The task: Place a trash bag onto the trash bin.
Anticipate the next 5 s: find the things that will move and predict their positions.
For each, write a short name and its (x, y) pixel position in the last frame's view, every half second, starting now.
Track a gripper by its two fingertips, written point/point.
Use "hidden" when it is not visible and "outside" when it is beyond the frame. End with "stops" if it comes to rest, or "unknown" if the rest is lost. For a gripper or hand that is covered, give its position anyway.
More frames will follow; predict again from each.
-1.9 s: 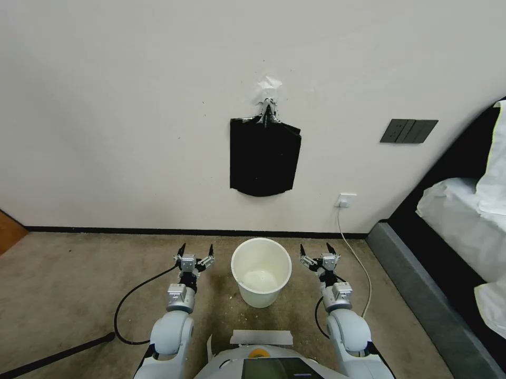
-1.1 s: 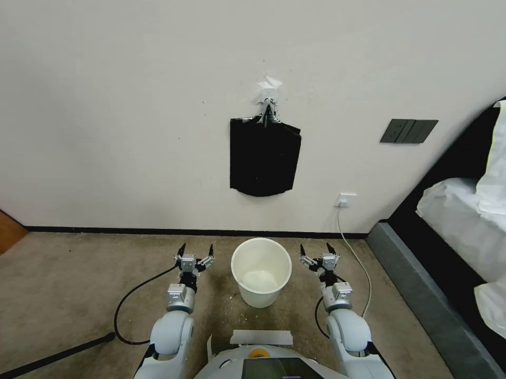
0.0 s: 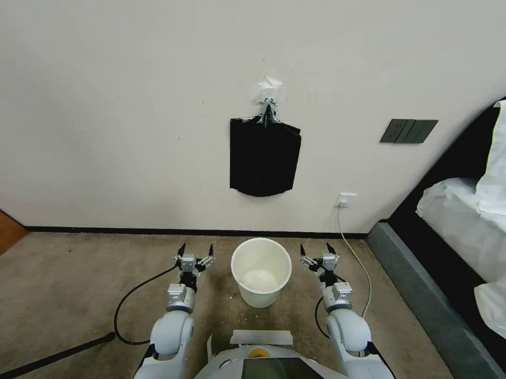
robot's left gripper: (186, 245)/(212, 245) (183, 242)/(210, 242) (184, 238)/(211, 239) (183, 240)/(211, 241) (179, 243)/(208, 245) (179, 249)/(208, 251) (177, 252)/(206, 253) stops
robot's right gripper: (326, 243)/(301, 244) (329, 240)/(303, 241) (328, 241)/(301, 240) (320, 226)/(295, 226) (289, 182)/(270, 179) (274, 142)/(261, 129) (272, 126)/(263, 108) (273, 121)/(262, 105) (269, 115)/(259, 97) (270, 118)/(261, 100) (268, 115)/(263, 104)

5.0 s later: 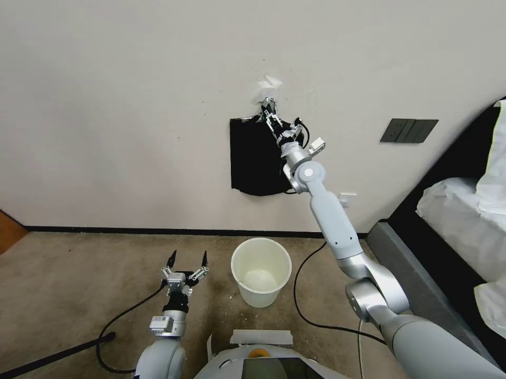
robot's right gripper: (268, 115)/(263, 104) (268, 114)/(268, 113) (266, 136)/(266, 136) (271, 125)/(269, 118) (270, 127)/(266, 109) (267, 119)/(264, 107) (266, 114)/(266, 113) (266, 125)/(266, 125) (261, 143)/(261, 143) (257, 181)/(257, 181) (257, 200)/(257, 200)

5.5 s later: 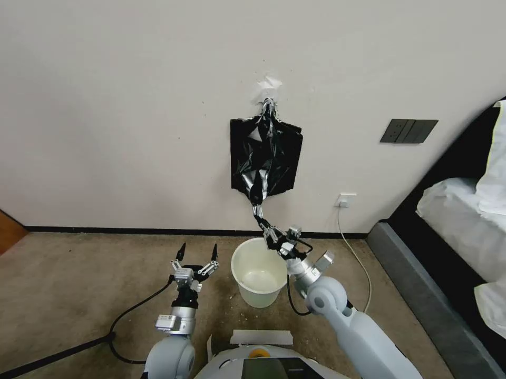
robot's left gripper: (187, 244)/(216, 245) (189, 242)/(219, 244) (190, 241)/(220, 243) (208, 206)/(237, 220) (232, 171)/(258, 189) (243, 169)/(259, 182) (243, 169)/(247, 172) (239, 157)/(240, 157) (240, 159)/(240, 159) (241, 155)/(241, 155) (244, 154)/(245, 154)
robot's right gripper: (256, 217)/(256, 218) (255, 228)/(255, 228) (254, 230)/(254, 230) (267, 220)/(262, 221) (279, 217)/(265, 220) (283, 216)/(266, 219) (283, 215)/(266, 218) (293, 202)/(272, 206) (314, 171)/(284, 185) (285, 151)/(259, 172) (281, 153)/(261, 175)

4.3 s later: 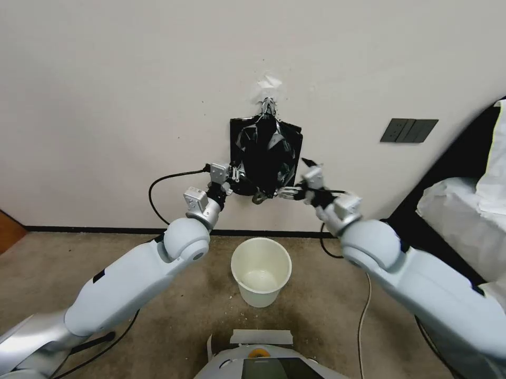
black trash bag: (265, 158) (265, 158) (266, 158) (266, 158) (265, 158) (263, 168) (263, 194) (263, 220) (264, 238) (265, 246) (262, 255)
robot's left gripper: (241, 156)/(241, 156) (243, 155)/(243, 155) (247, 154)/(247, 154) (247, 156)/(247, 156) (236, 168)/(236, 168) (228, 178)/(228, 178) (226, 191)/(226, 191) (230, 197)/(230, 197) (245, 203)/(245, 203) (238, 226)/(239, 226) (231, 246)/(231, 246)
robot's right gripper: (296, 158)/(268, 177) (280, 155)/(257, 178) (281, 156)/(268, 170) (285, 163)/(283, 165) (284, 160)/(284, 160) (282, 177)/(282, 177) (283, 186)/(283, 186) (289, 206)/(289, 206) (304, 204)/(304, 204) (292, 229)/(292, 229) (288, 252)/(288, 252)

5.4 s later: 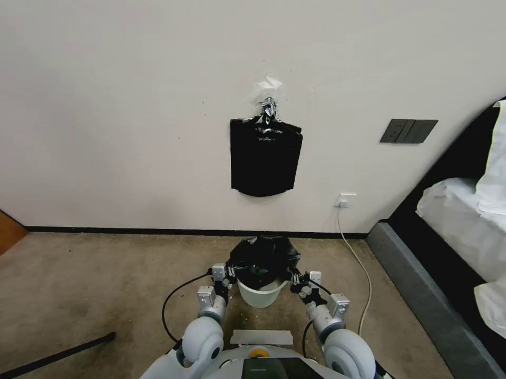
black trash bag: (263, 261) (262, 265) (262, 269) (261, 273) stops
robot's left gripper: (232, 259)/(232, 259) (227, 271)/(227, 271) (226, 280)/(226, 280) (226, 284)/(226, 284) (223, 280)/(224, 280) (220, 281)/(225, 281) (212, 281)/(231, 280) (206, 287)/(232, 289) (185, 265)/(213, 264) (186, 255)/(215, 262) (180, 256)/(210, 265)
robot's right gripper: (289, 265)/(289, 265) (293, 274)/(293, 274) (292, 283)/(292, 283) (291, 286)/(291, 286) (290, 285)/(290, 285) (296, 289)/(289, 287) (305, 295)/(285, 289) (312, 299)/(287, 294) (303, 249)/(279, 257) (290, 227)/(273, 238) (274, 231)/(263, 244)

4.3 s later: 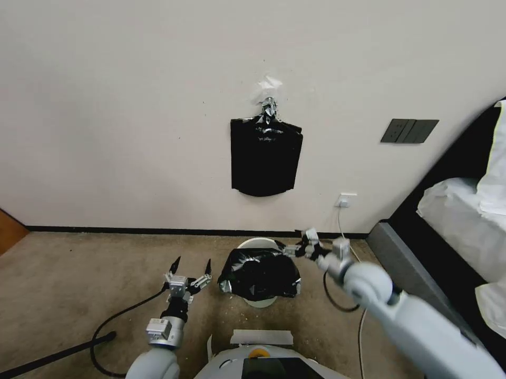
black trash bag: (259, 275) (260, 274) (260, 274) (259, 274) (254, 272) (254, 265) (260, 260) (261, 261) (256, 269) (252, 276) (252, 276)
white trash bin: (261, 271) (261, 271) (261, 271) (260, 271) (257, 269) (258, 262) (267, 258) (270, 260) (265, 269) (262, 277) (262, 277)
robot's left gripper: (182, 257)/(211, 260) (183, 255)/(213, 264) (179, 258)/(210, 266) (180, 258)/(210, 265) (182, 258)/(212, 265) (179, 254)/(209, 259) (177, 250)/(207, 255) (175, 249)/(205, 253) (176, 250)/(206, 254) (178, 251)/(208, 255) (182, 249)/(212, 254)
robot's right gripper: (294, 229)/(275, 240) (277, 228)/(265, 240) (271, 234)/(261, 247) (266, 241)/(262, 246) (264, 244)/(263, 244) (275, 235)/(274, 235) (292, 238)/(291, 238) (295, 257)/(294, 257) (287, 265)/(286, 265) (294, 259)/(284, 257) (287, 246)/(266, 264)

